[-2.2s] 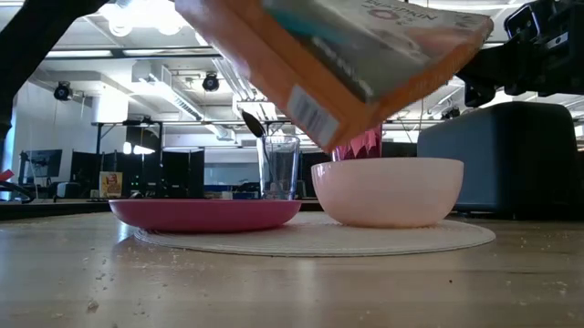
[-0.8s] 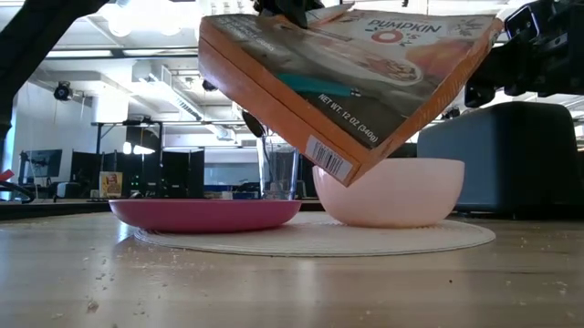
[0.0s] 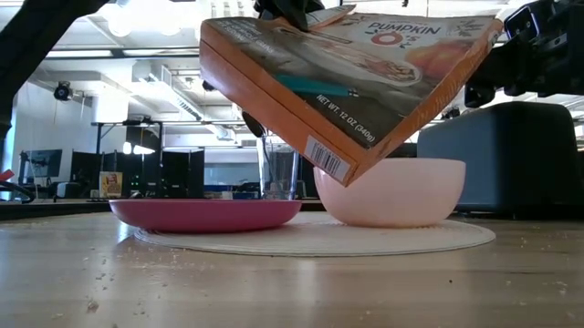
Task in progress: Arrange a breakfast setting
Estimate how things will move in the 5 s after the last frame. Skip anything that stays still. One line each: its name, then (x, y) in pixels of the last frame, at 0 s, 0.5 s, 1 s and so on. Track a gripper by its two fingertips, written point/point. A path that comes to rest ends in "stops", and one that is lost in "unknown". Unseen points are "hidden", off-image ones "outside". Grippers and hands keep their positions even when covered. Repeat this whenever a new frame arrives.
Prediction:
orange Pumpkin O's cereal box: (342, 77) (345, 80) (346, 81) (320, 72) (270, 46) (238, 38) (202, 58) (166, 77) (168, 92) (169, 107) (172, 120)
light pink bowl: (391, 191) (402, 191) (408, 192) (413, 192) stops
robot's left gripper: (301, 36)/(301, 36) (301, 36)/(301, 36) (301, 36)/(301, 36) (293, 23)/(293, 23) outside outside outside (176, 13)/(176, 13) (176, 26)/(176, 26) (171, 48)/(171, 48) (167, 76)/(167, 76)

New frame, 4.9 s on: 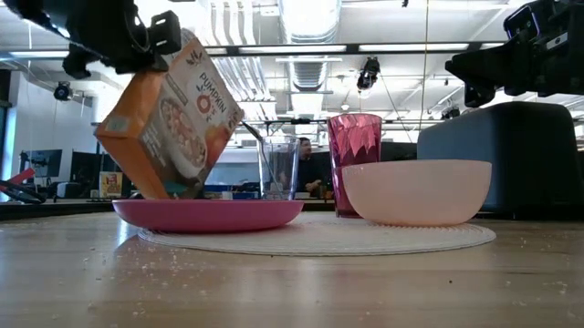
orange Pumpkin O's cereal box: (171, 118) (177, 127) (183, 129) (187, 128) (190, 128) (192, 128) (204, 128) (199, 128) (159, 133) (134, 136) (126, 137)
robot's left gripper: (168, 69)/(168, 69) (160, 99)/(160, 99) (167, 109)/(173, 107) (180, 111)/(195, 106) (181, 118)/(200, 113) (188, 130)/(206, 126) (196, 135)/(198, 135) (187, 133)/(187, 133) (148, 135)/(148, 135) (121, 137)/(121, 137) (131, 142)/(131, 142)

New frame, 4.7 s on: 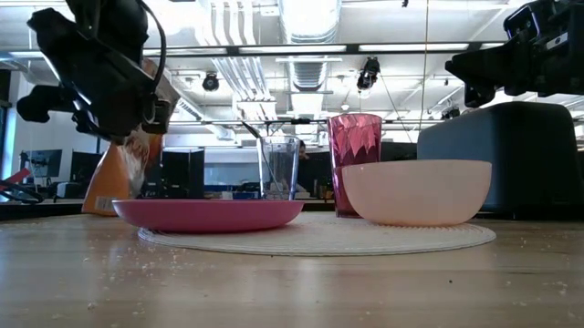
orange Pumpkin O's cereal box: (130, 138) (124, 136) (118, 134) (113, 133) (109, 133) (107, 133) stops
robot's left gripper: (122, 143)/(122, 143) (134, 140)/(134, 140) (119, 143)/(119, 143) (95, 141)/(99, 142) (89, 140)/(103, 144) (80, 135)/(106, 140) (66, 118)/(93, 124) (91, 125)/(115, 132) (97, 131)/(120, 141) (105, 131)/(127, 140) (132, 125)/(153, 131)

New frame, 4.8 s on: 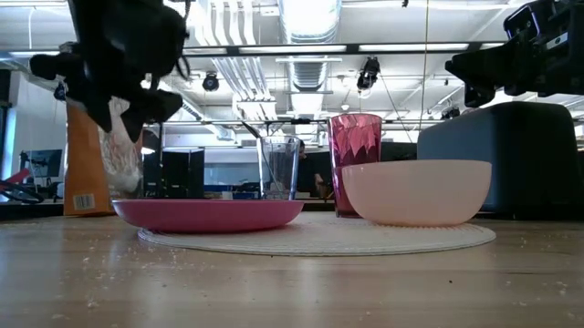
robot's left gripper: (111, 131)/(134, 139) (177, 110)/(196, 106) (224, 63)/(240, 55) (226, 55)/(239, 51) (234, 53)/(247, 49) (249, 34)/(264, 30) (262, 55)/(274, 58) (251, 23)/(264, 20) outside outside outside
robot's right gripper: (455, 65)/(450, 68) (455, 65)/(450, 68) (455, 65)/(450, 68) (455, 65)/(450, 68) (455, 65)/(450, 68) (455, 65)/(450, 68) (455, 65)/(450, 68) (455, 65)/(450, 68) (455, 65)/(450, 68) (453, 49)/(449, 55) outside

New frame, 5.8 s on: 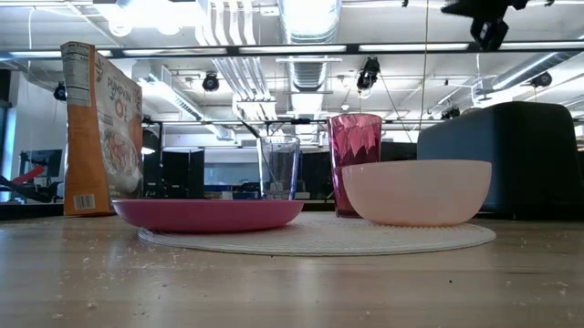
robot's right gripper: (432, 10)/(430, 18) (456, 66)/(468, 76) (461, 97)/(475, 98) (465, 105)/(479, 104) (472, 117)/(486, 114) (469, 116)/(482, 114) (467, 114)/(479, 112) (463, 111)/(476, 109) (462, 125)/(471, 122) (454, 115)/(463, 114) (456, 126)/(462, 124)

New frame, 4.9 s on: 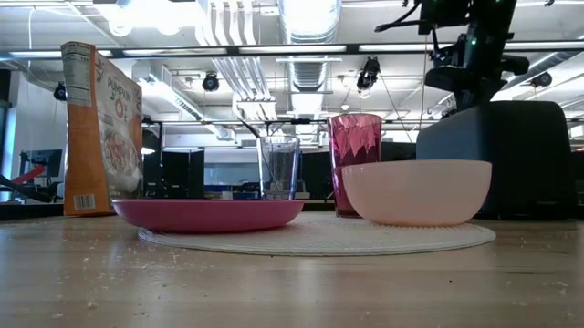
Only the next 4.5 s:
bagel half: hidden hidden (462, 119) (454, 90) (412, 52) (352, 27) (279, 59) (230, 117) (227, 148) hidden
robot's right gripper: (455, 124)/(463, 122) (457, 126)/(461, 125) (453, 109)/(455, 109) (440, 77)/(443, 77) (412, 42)/(414, 44) (349, 16)/(350, 20) (273, 33)/(274, 38) (235, 91)/(237, 94) (231, 125)/(233, 127) (244, 109)/(252, 120)

